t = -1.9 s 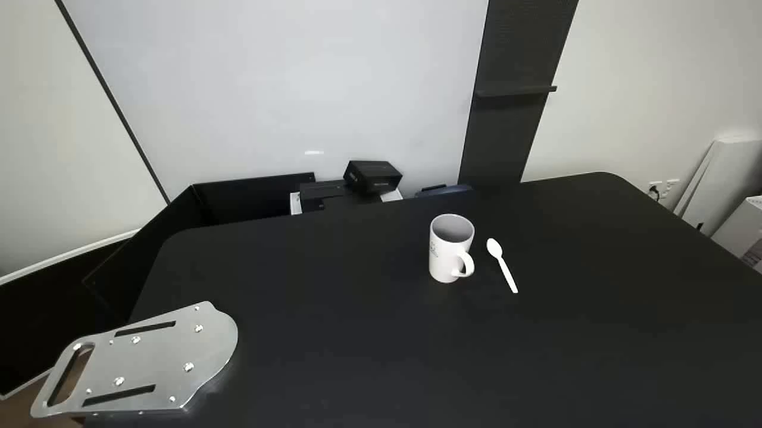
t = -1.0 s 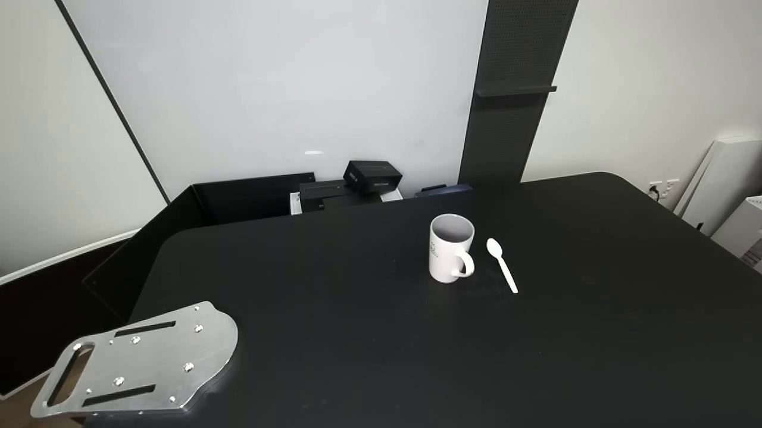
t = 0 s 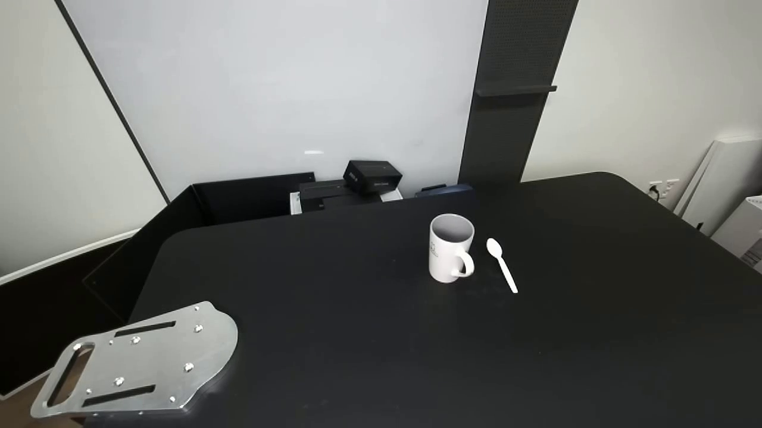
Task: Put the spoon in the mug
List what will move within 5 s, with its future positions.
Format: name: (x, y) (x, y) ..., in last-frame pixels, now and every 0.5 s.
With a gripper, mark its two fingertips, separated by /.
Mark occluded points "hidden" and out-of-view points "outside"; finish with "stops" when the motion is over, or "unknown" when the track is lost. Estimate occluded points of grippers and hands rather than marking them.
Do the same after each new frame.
gripper: outside outside/(732, 118) (731, 117)/(673, 126) (730, 115)/(672, 124) (680, 146)/(628, 155) (618, 167)/(571, 176) (590, 194)/(541, 199) (564, 220)/(517, 224) (549, 228)/(505, 231) stops

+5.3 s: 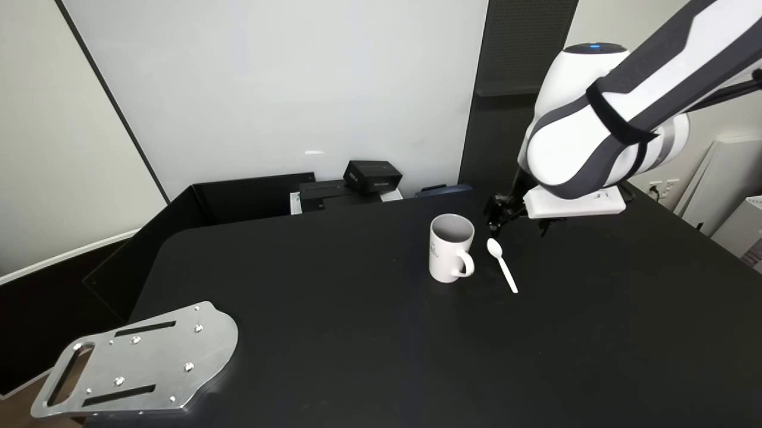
white plastic spoon: (502, 264) (502, 264) (502, 264) (502, 264) (502, 264) (502, 264) (503, 260) (504, 255) (511, 237) (512, 212) (496, 196)
gripper: (538, 232)/(496, 234) (534, 250)/(494, 254) (534, 259)/(494, 262) (532, 264)/(492, 266) (528, 269)/(488, 270) (525, 274)/(489, 275) (514, 274)/(498, 274) (510, 270)/(503, 270) (517, 242)/(510, 242) (523, 217)/(516, 216) (510, 202)/(502, 200)

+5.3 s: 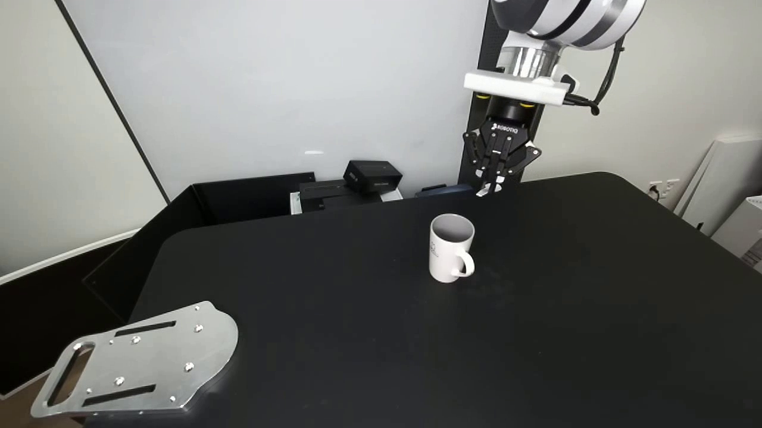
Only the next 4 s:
white plastic spoon: (487, 188) (467, 196) (446, 204) (439, 214) (447, 233) (452, 248) stops
gripper: (489, 194)/(481, 191) (463, 198)/(457, 195) (445, 207)/(440, 203) (436, 214)/(431, 210) (442, 226)/(433, 219) (445, 213)/(418, 192) (472, 187)/(430, 168) (506, 160)/(460, 153) (514, 142)/(469, 142)

